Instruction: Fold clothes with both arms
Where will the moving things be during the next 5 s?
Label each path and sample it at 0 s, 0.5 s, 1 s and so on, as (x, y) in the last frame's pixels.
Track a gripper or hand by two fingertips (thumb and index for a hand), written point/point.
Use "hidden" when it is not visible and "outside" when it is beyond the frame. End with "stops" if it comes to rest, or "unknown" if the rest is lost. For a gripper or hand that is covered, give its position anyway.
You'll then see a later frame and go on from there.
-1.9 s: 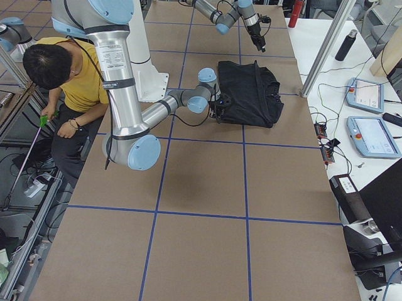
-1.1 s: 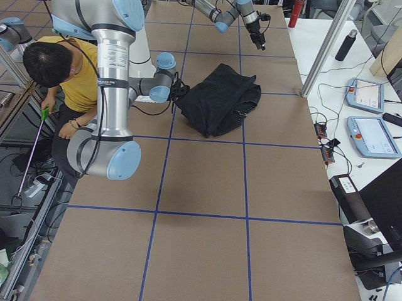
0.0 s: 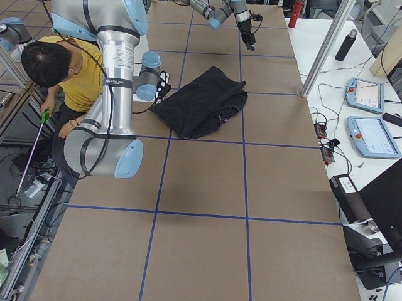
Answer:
black garment: (202, 103) (202, 103) (202, 103) (202, 103) (202, 103) (202, 103) (209, 101) (219, 98) (231, 97) stops
green-handled reacher stick: (31, 154) (28, 158) (24, 162) (22, 165) (23, 161) (23, 157) (25, 157) (29, 158) (35, 159) (36, 158) (37, 156)
hand on the left: (49, 115)/(42, 114) (47, 118)/(40, 117) (44, 122)/(37, 120) (43, 123)/(36, 121) (45, 120)/(37, 118) (47, 117)/(39, 115) (47, 117)/(40, 115) (48, 117)/(41, 115) (50, 118)/(43, 116) stops
robot's left gripper: (242, 51)/(245, 52) (222, 57)/(226, 60) (208, 62)/(211, 66) (207, 65)/(210, 69) (209, 67)/(212, 71) (212, 68)/(213, 71) (217, 67)/(217, 68) (246, 63)/(246, 63) (271, 70)/(271, 70) (277, 69)/(279, 72) (268, 60)/(270, 62)
robot's right gripper: (157, 88)/(148, 97) (177, 79)/(166, 90) (188, 72)/(177, 82) (189, 71)/(178, 82) (189, 71)/(178, 82) (189, 71)/(178, 82) (189, 71)/(178, 82) (191, 71)/(180, 82) (193, 72)/(181, 82) (196, 74)/(185, 85) (195, 82)/(188, 93)

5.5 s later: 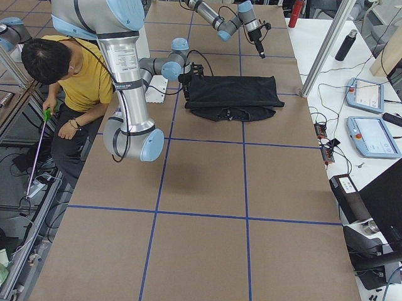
green-handled reacher stick: (37, 154) (37, 156) (38, 158) (38, 157) (38, 154) (38, 153) (36, 156) (43, 149) (52, 137) (56, 140) (54, 156)
hand on the left: (51, 114)/(43, 112) (51, 115)/(44, 114) (51, 117)/(44, 116) (51, 115)/(44, 114) (51, 113)/(44, 111) (51, 111)/(44, 109) (49, 113)/(44, 112) (52, 107)/(47, 106) (56, 97)/(51, 96) (58, 99)/(52, 98) (57, 110)/(51, 110)
hand on the right: (61, 132)/(60, 137) (61, 132)/(60, 137) (61, 132)/(60, 137) (61, 132)/(60, 137) (61, 132)/(60, 137) (61, 132)/(60, 137) (62, 132)/(61, 137) (62, 142)/(62, 149) (62, 157)/(63, 165) (60, 152)/(60, 160) (57, 129)/(53, 135)
robot's right gripper: (187, 93)/(188, 101) (188, 100)/(190, 103) (189, 101)/(192, 105) (190, 104)/(190, 104) (192, 103)/(192, 103) (187, 113)/(187, 113) (185, 111)/(185, 114) (189, 106)/(185, 112) (193, 107)/(187, 113) (194, 108)/(187, 114) (193, 110)/(184, 118)

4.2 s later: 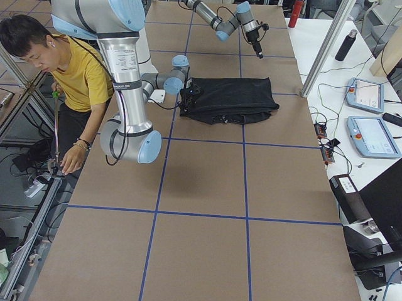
green-handled reacher stick: (57, 132) (55, 147) (54, 161) (66, 157) (77, 153) (87, 149) stops
hand on the left: (58, 93)/(53, 92) (57, 104)/(52, 104) (57, 114)/(52, 115) (62, 116)/(61, 120) (68, 117)/(70, 124) (73, 118)/(77, 128) (68, 118)/(71, 126) (64, 117)/(65, 124) stops
hand on the right: (62, 164)/(63, 173) (59, 141)/(57, 148) (56, 120)/(51, 125) (62, 118)/(58, 124) (67, 116)/(64, 123) (72, 115)/(70, 122) (69, 116)/(67, 122) (66, 117)/(65, 123) stops
robot's left gripper: (259, 57)/(261, 59) (259, 57)/(261, 59) (259, 57)/(261, 59) (259, 57)/(261, 58) (259, 57)/(261, 59) (258, 57)/(261, 59) (250, 53)/(253, 53) (219, 56)/(224, 53) (198, 64)/(204, 63) (188, 73)/(192, 74) (181, 77)/(185, 78)

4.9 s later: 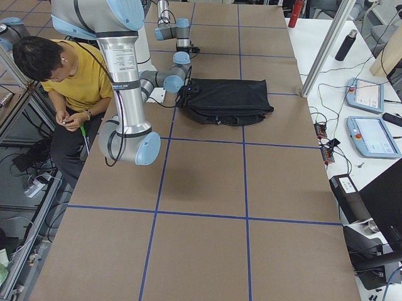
black garment: (227, 102) (227, 101) (227, 101) (232, 101) (237, 101) (243, 101) (247, 102) (251, 103) stops
robot's left gripper: (182, 77)/(185, 78) (181, 78)/(183, 79) (182, 78)/(182, 78) (190, 68)/(190, 68) (219, 62)/(219, 62) (244, 64)/(244, 64) (258, 65)/(261, 66) (260, 60)/(267, 61) (260, 51)/(263, 53) (248, 33)/(247, 37) (242, 15)/(238, 20)
robot's right gripper: (186, 107)/(186, 107) (186, 107)/(186, 107) (186, 106)/(186, 107) (191, 101)/(190, 102) (216, 100)/(216, 100) (247, 101)/(246, 101) (269, 105)/(267, 106) (280, 98)/(273, 105) (282, 102)/(275, 112) (279, 135)/(278, 151) (265, 180)/(268, 200)

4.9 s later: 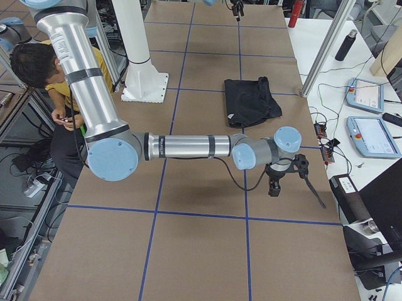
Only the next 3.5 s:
robot's left gripper: (242, 17)/(238, 22) (241, 5)/(237, 10) (242, 2)/(239, 7) (241, 2)/(238, 7) outside/(239, 1) outside stops
robot's right gripper: (269, 174)/(271, 194) (257, 193)/(260, 214) (255, 182)/(257, 204) (247, 174)/(249, 196) (245, 176)/(248, 197) stops

